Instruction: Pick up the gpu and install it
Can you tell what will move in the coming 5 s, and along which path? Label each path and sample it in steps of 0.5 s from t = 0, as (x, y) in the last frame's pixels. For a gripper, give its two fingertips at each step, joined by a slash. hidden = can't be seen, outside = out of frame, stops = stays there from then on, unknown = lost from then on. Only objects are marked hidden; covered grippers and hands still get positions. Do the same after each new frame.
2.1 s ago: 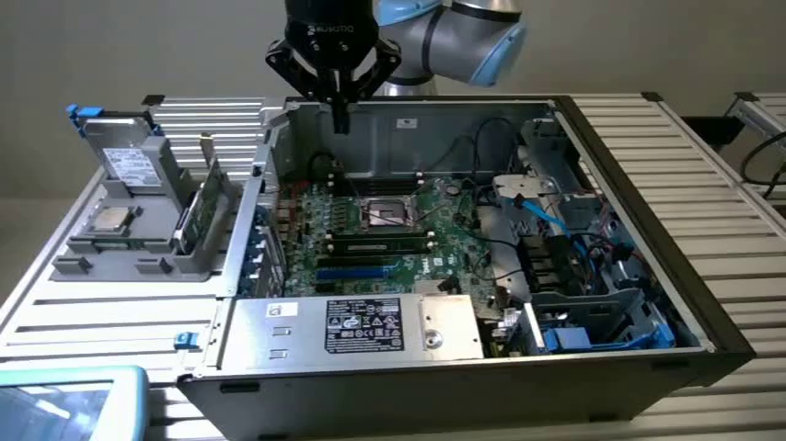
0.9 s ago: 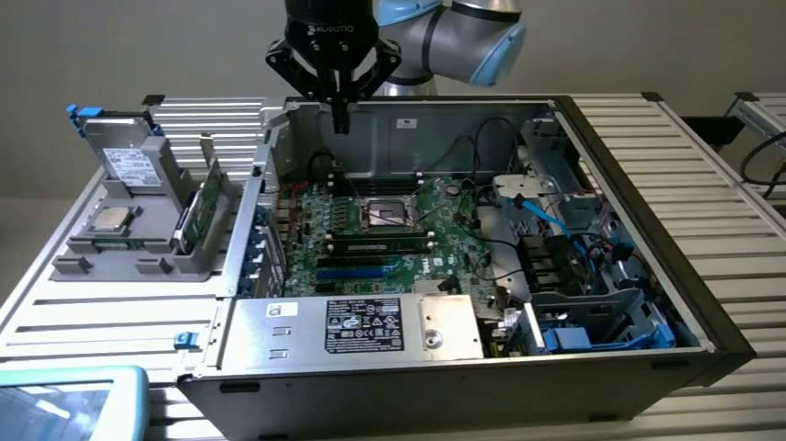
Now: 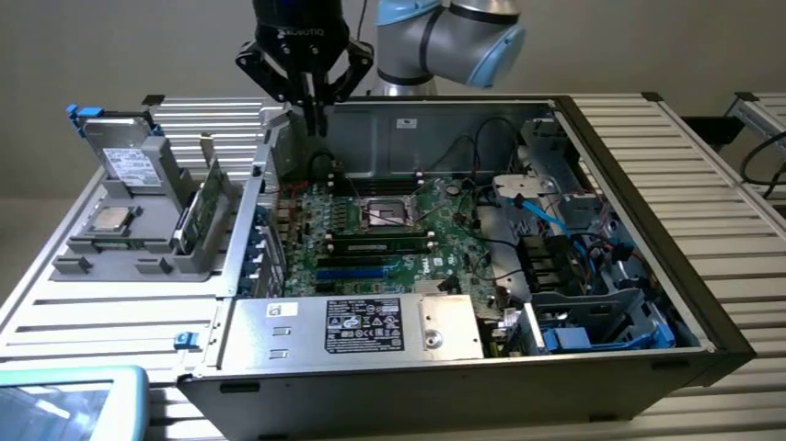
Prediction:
gripper: (322, 130)/(314, 130) (304, 133)/(291, 133) (292, 138)/(265, 138) (272, 143)/(245, 143) (253, 146)/(226, 145) (233, 146)/(206, 146) (215, 146)/(189, 146) (198, 147)/(172, 147) (184, 152)/(158, 152) (185, 154)/(160, 154) (187, 158)/(162, 158)

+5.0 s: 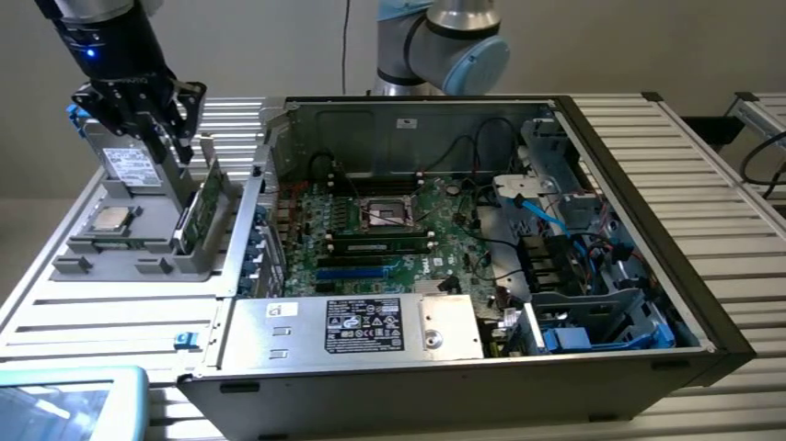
gripper: (187, 158)/(162, 158) (187, 164)/(163, 164) (188, 169)/(164, 169) (188, 172)/(164, 172) (188, 172)/(164, 172) (188, 172)/(164, 172) (189, 174)/(165, 173) (191, 179)/(168, 179) (194, 184)/(171, 184) (200, 189)/(178, 189) (202, 194)/(180, 194)

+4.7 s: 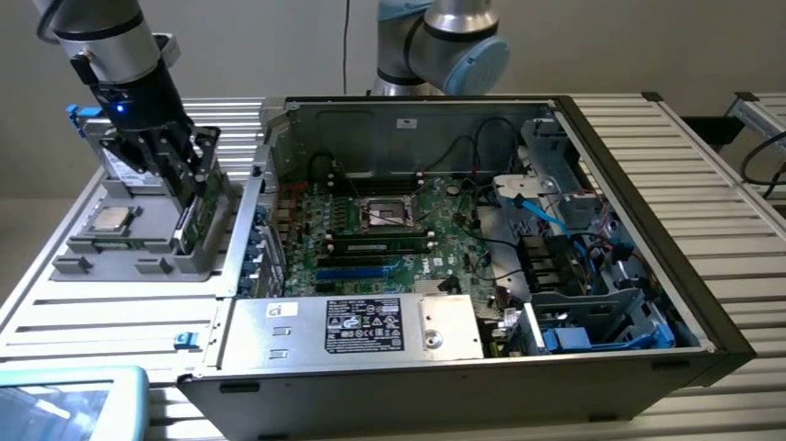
gripper: (201, 191)/(179, 191) (203, 196)/(180, 196) (201, 201)/(179, 201) (202, 202)/(180, 202) (205, 203)/(183, 203) (205, 204)/(183, 204) stops

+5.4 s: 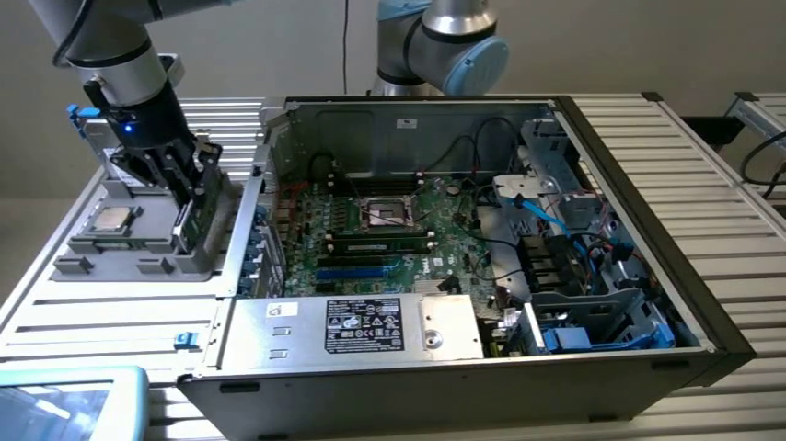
green graphics card: (198, 205) (193, 194) (188, 183) (183, 172) (177, 159) (171, 145) (164, 130) (157, 111) (149, 93) (141, 75) (133, 59)
gripper: (200, 203)/(187, 203) (193, 191)/(180, 191) (188, 178)/(174, 178) (183, 166)/(168, 166) (177, 151)/(162, 151) (170, 136)/(155, 136) (163, 119)/(147, 119) (156, 101)/(139, 101) (148, 82)/(131, 82) (139, 62)/(122, 61) (131, 40)/(113, 40)

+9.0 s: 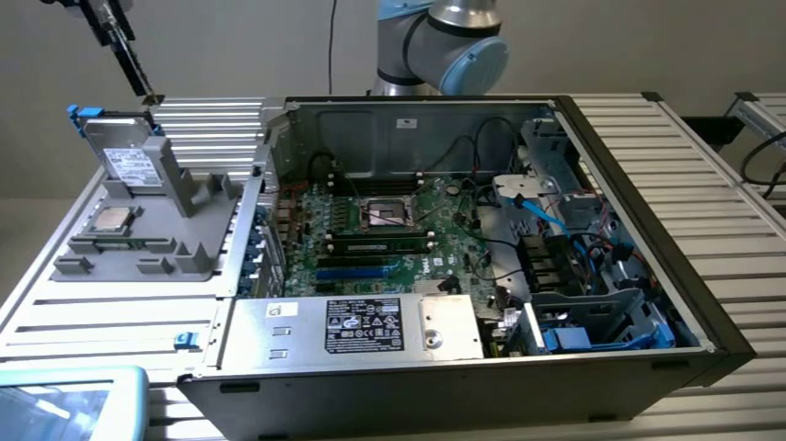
green graphics card: (125, 53) (123, 53) (122, 53) (120, 54) (118, 54) (115, 55) (114, 56) (112, 57) stops

